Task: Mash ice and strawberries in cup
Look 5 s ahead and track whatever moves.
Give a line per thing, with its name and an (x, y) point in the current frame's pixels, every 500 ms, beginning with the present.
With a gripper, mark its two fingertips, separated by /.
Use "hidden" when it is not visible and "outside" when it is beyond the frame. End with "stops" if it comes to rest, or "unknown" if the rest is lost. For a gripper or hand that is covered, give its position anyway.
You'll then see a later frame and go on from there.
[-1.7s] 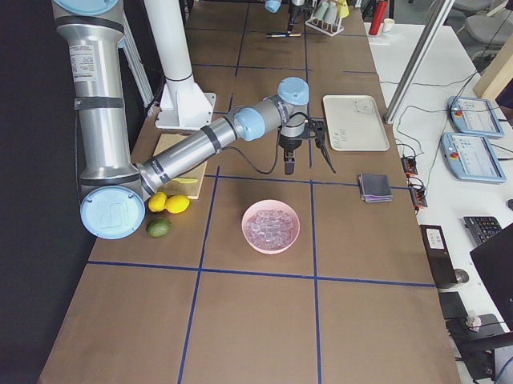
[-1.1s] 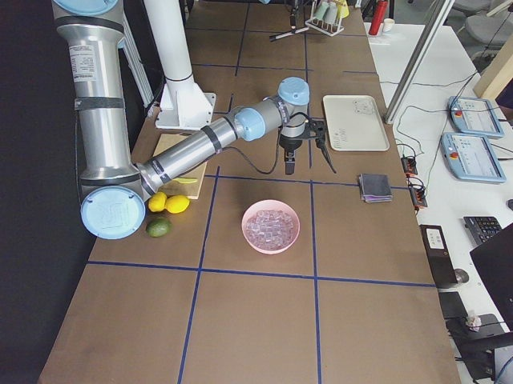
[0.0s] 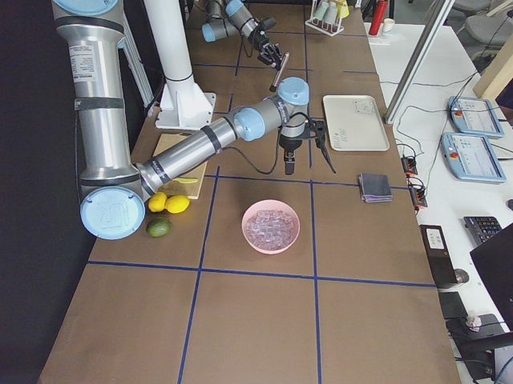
metal muddler with black tip: (280, 72) (278, 77) (276, 83) (272, 88) (271, 84) (271, 78) (274, 71) (281, 63) (290, 56) (300, 48) (297, 36)
robot's left gripper: (283, 68)/(280, 70) (284, 71)/(281, 74) (279, 78)/(275, 81) (275, 83)/(271, 86) (275, 83)/(271, 86) (274, 73)/(270, 75) (276, 66)/(272, 68) (285, 60)/(282, 63) (297, 57)/(294, 60) (304, 47)/(303, 49) (302, 30)/(301, 32)

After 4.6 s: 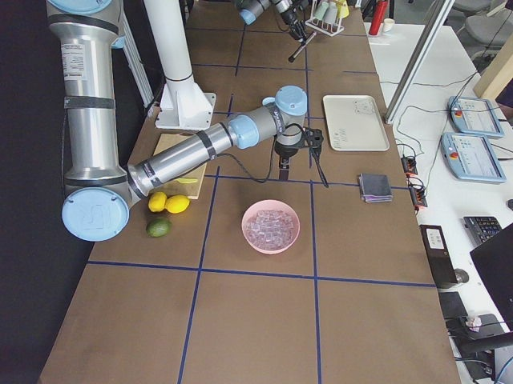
metal muddler with black tip: (302, 46) (295, 32) (285, 26) (278, 29) (276, 35) (275, 41) (274, 45) stops
robot's left gripper: (305, 43)/(304, 45) (299, 27)/(299, 29) (286, 24)/(286, 26) (278, 30)/(278, 33) (276, 35)/(276, 38) (276, 42)/(276, 45) (277, 45)/(277, 48) stops

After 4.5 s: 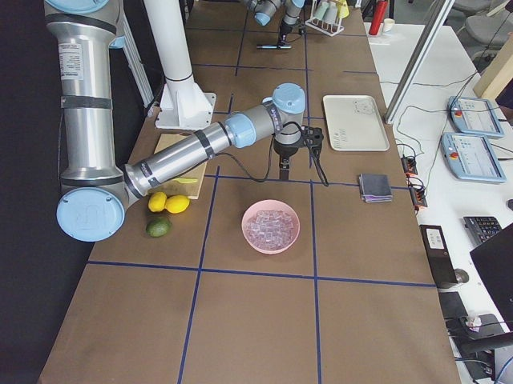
robot's left gripper: (276, 46)/(276, 49) (278, 43)/(277, 51) (278, 30)/(277, 38) (279, 10)/(277, 16) outside/(276, 6) outside/(275, 5) outside/(274, 4) outside/(273, 2) outside outside outside
robot's right gripper: (286, 157)/(284, 179) (286, 157)/(284, 179) (285, 161)/(284, 183) (278, 191)/(280, 215) (266, 213)/(269, 239) (259, 222)/(261, 249) (256, 221)/(257, 248) (256, 218)/(258, 245) (257, 216)/(261, 243) (255, 216)/(259, 242) (262, 225)/(266, 252)

